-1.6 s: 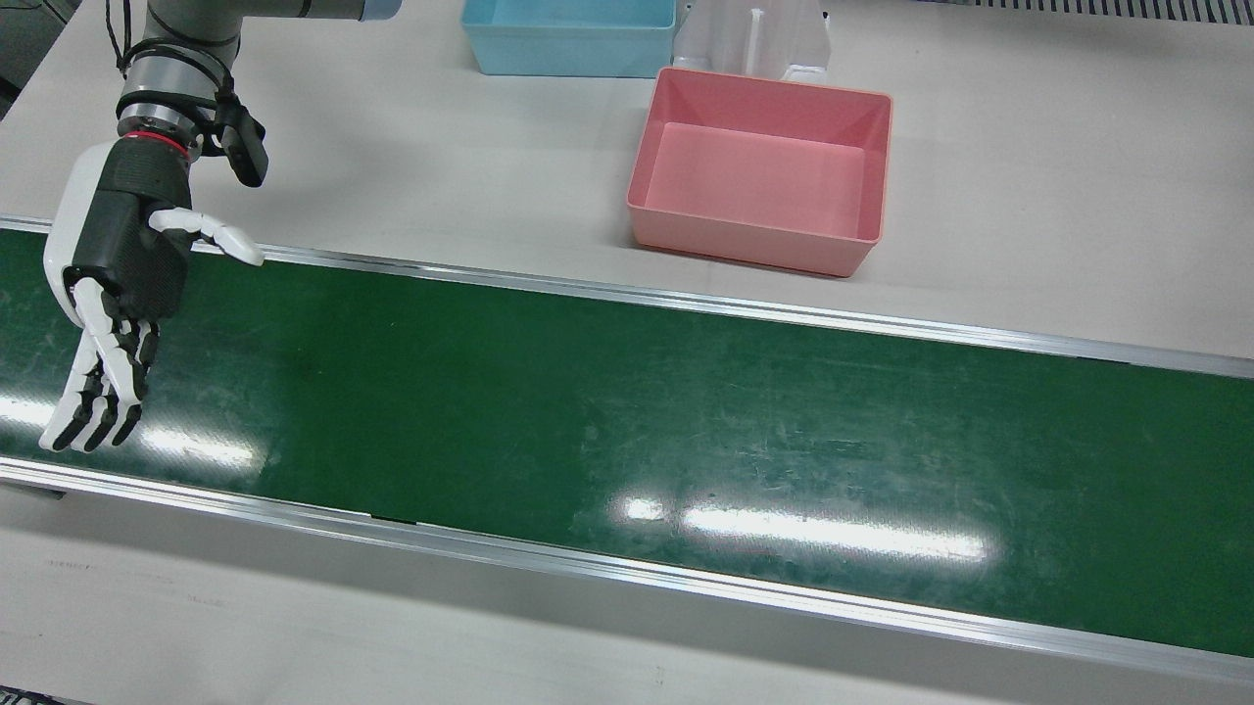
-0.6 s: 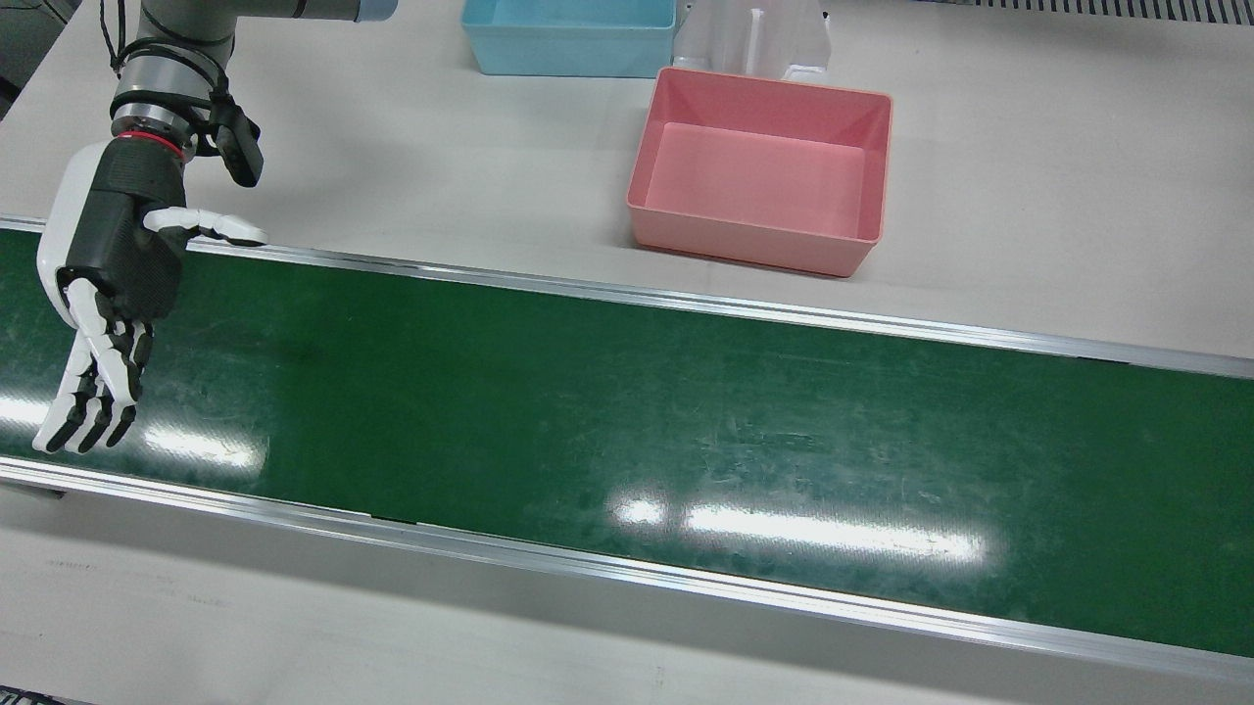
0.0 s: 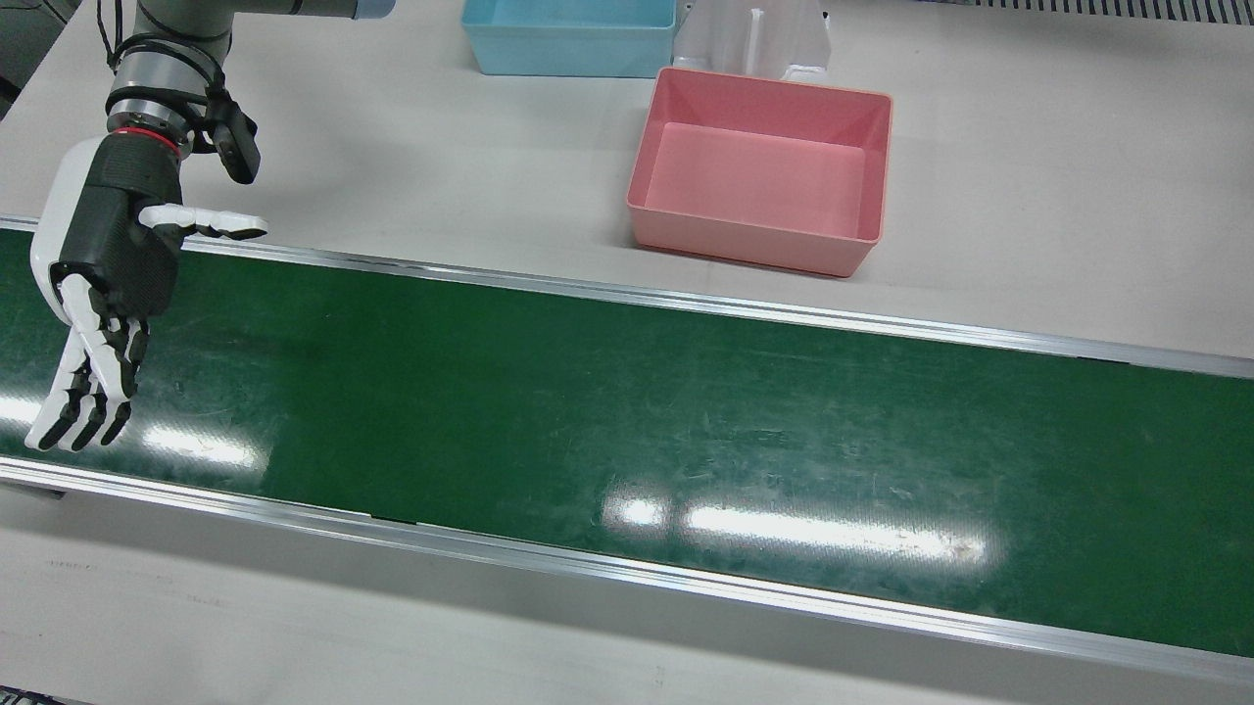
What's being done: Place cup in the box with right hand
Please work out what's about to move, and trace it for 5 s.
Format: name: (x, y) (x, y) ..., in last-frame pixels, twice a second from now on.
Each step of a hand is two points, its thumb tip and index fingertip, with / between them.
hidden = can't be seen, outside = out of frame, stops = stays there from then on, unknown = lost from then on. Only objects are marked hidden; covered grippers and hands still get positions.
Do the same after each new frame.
five-fingered robot hand: (264, 229)/(122, 400) (262, 238)/(126, 401) (259, 246)/(131, 403) (256, 238)/(122, 402) (255, 233)/(118, 400) (255, 232)/(118, 397) (247, 218)/(105, 384) (228, 188)/(76, 357) (209, 157)/(47, 329) (190, 133)/(21, 305) (170, 117)/(2, 284)

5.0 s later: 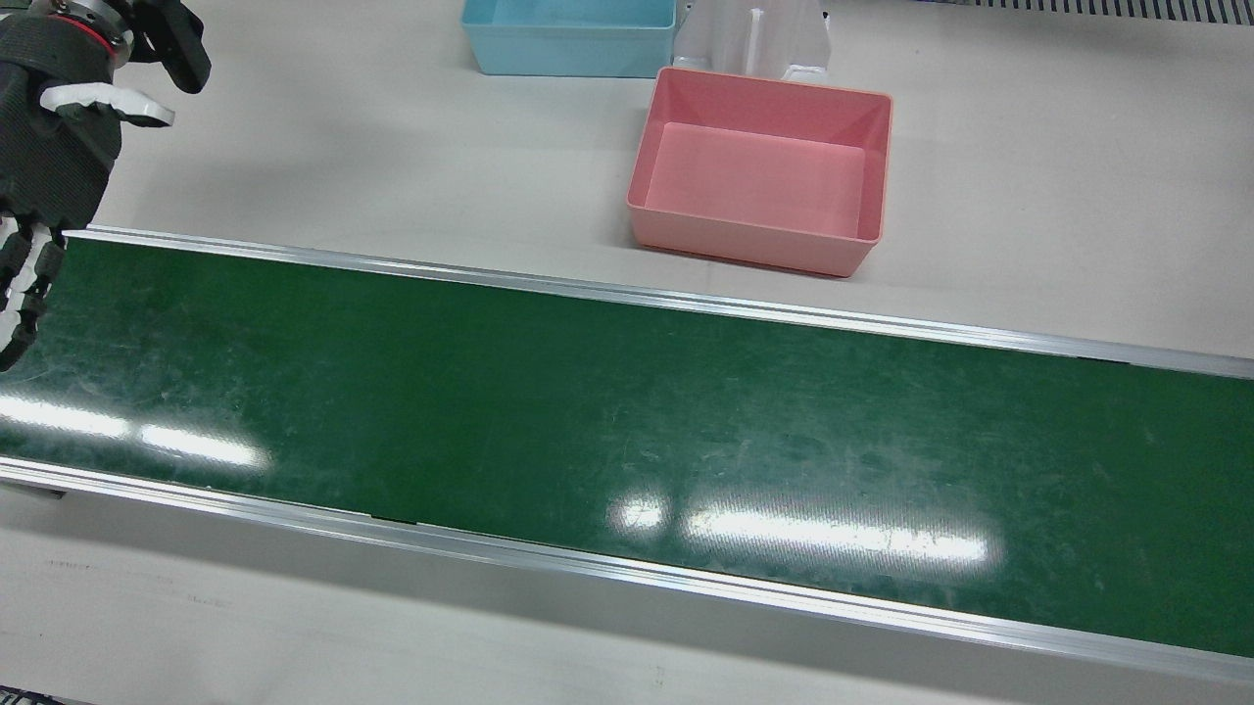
light blue plastic cup: hidden hidden hidden hidden hidden (1251, 503) (1243, 499) (1232, 491) (1220, 484) (1207, 476) (1190, 470)
five-fingered robot hand: (170, 118)/(2, 284) (162, 98)/(1, 258) (154, 78)/(1, 232) (146, 62)/(0, 211) (144, 62)/(0, 211) (140, 60)/(0, 211) (135, 53)/(0, 211) (131, 41)/(0, 211) stops

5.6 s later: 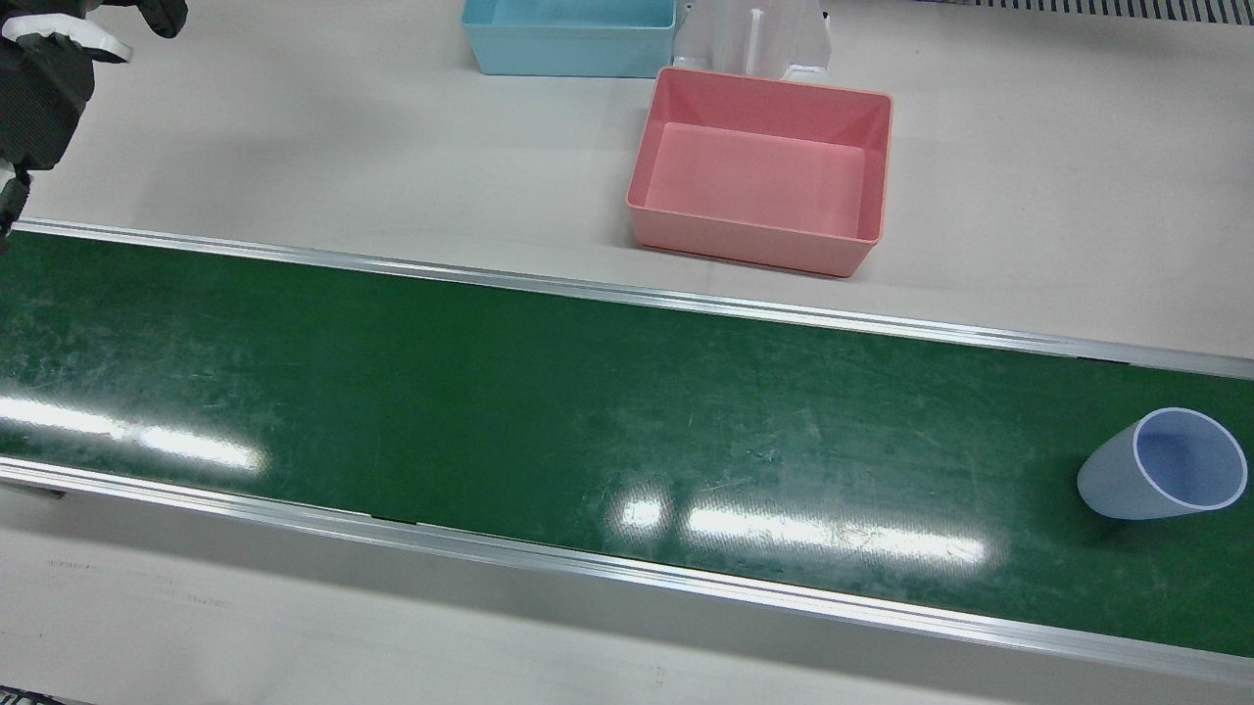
light blue plastic cup: (1164, 464) (1133, 460) (1103, 456) (1072, 452) (1042, 448) (1012, 443) (984, 439) (954, 435) (925, 431) (897, 427) (869, 423)
five-fingered robot hand: (129, 55)/(0, 211) (130, 55)/(0, 211) (131, 55)/(0, 211) (131, 55)/(0, 211) (131, 55)/(0, 211) (130, 55)/(0, 211) (130, 54)/(0, 211) (132, 50)/(0, 216) (134, 46)/(0, 219) (135, 43)/(0, 219) (200, 100)/(84, 278)

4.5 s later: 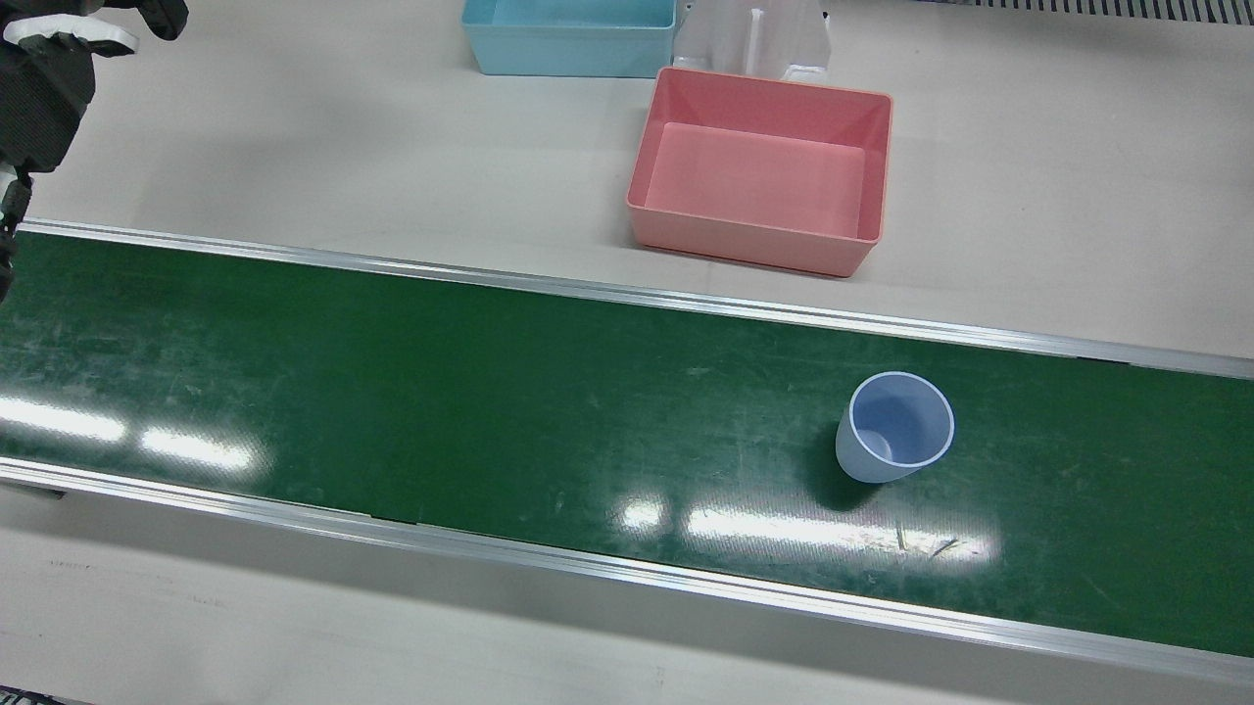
light blue plastic cup: (895, 427) (868, 423) (840, 419) (812, 415) (784, 410) (756, 407) (728, 404) (700, 399) (671, 395) (644, 392) (617, 389)
five-fingered robot hand: (135, 43)/(0, 219) (204, 103)/(89, 281) (273, 163)/(178, 344) (324, 192)/(249, 368) (359, 197)/(293, 367) (415, 237)/(323, 417) (453, 262)/(349, 445) (468, 265)/(368, 441) (483, 269)/(387, 438) (506, 267)/(418, 434) (534, 263)/(457, 429)

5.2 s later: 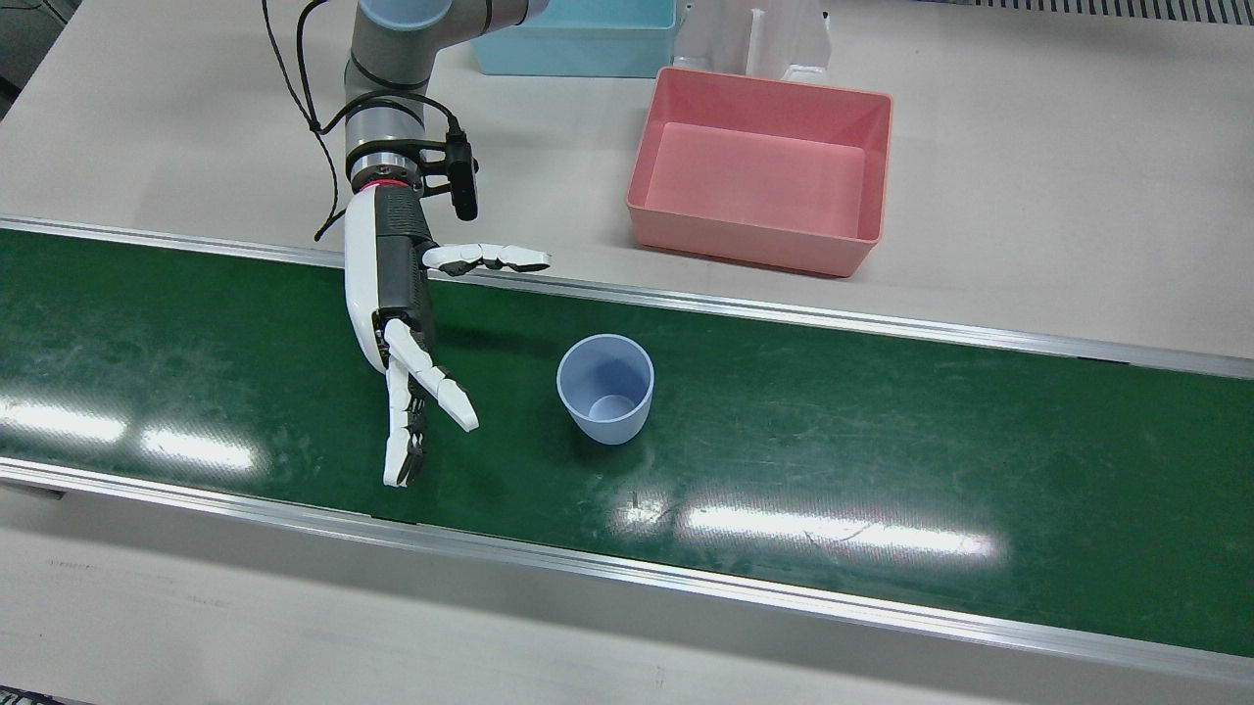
light blue plastic cup: (605, 388) (579, 384) (553, 380) (533, 377) (520, 375) (507, 373) (542, 325) (640, 216) (738, 106) (750, 93) (753, 98)
five-fingered robot hand: (547, 260)/(474, 427) (554, 270)/(480, 440) (563, 285)/(489, 455) (568, 305)/(500, 460) (565, 322)/(509, 451) (561, 339)/(518, 442) (599, 301)/(575, 384) (695, 190)/(696, 259) (791, 79)/(818, 135) (793, 59)/(829, 126) (789, 56)/(826, 134)

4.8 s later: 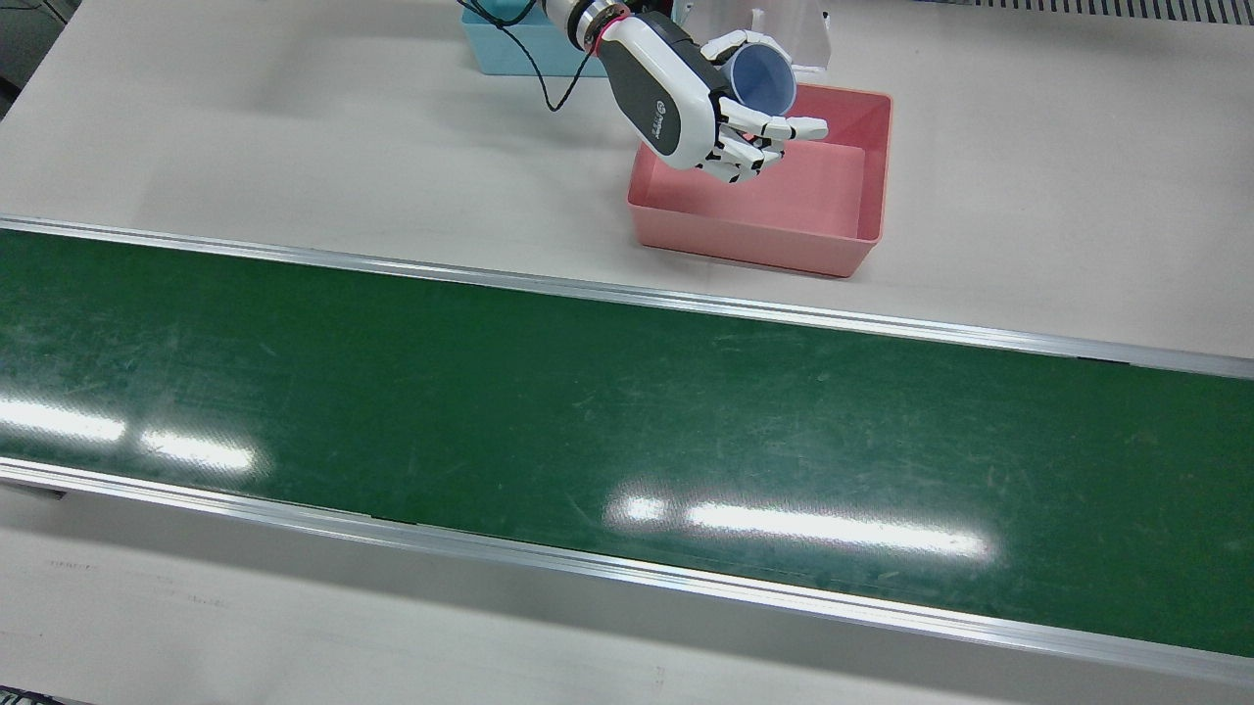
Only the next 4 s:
light blue plastic cup: (750, 94) (755, 102) (761, 111) (756, 132) (748, 160) (740, 187) stops
five-fingered robot hand: (788, 55)/(827, 129) (791, 57)/(825, 139) (794, 58)/(823, 150) (770, 53)/(808, 133) (732, 45)/(785, 103) (694, 36)/(763, 74) (483, 112)/(521, 149) (251, 197)/(252, 237) (43, 274)/(12, 315)

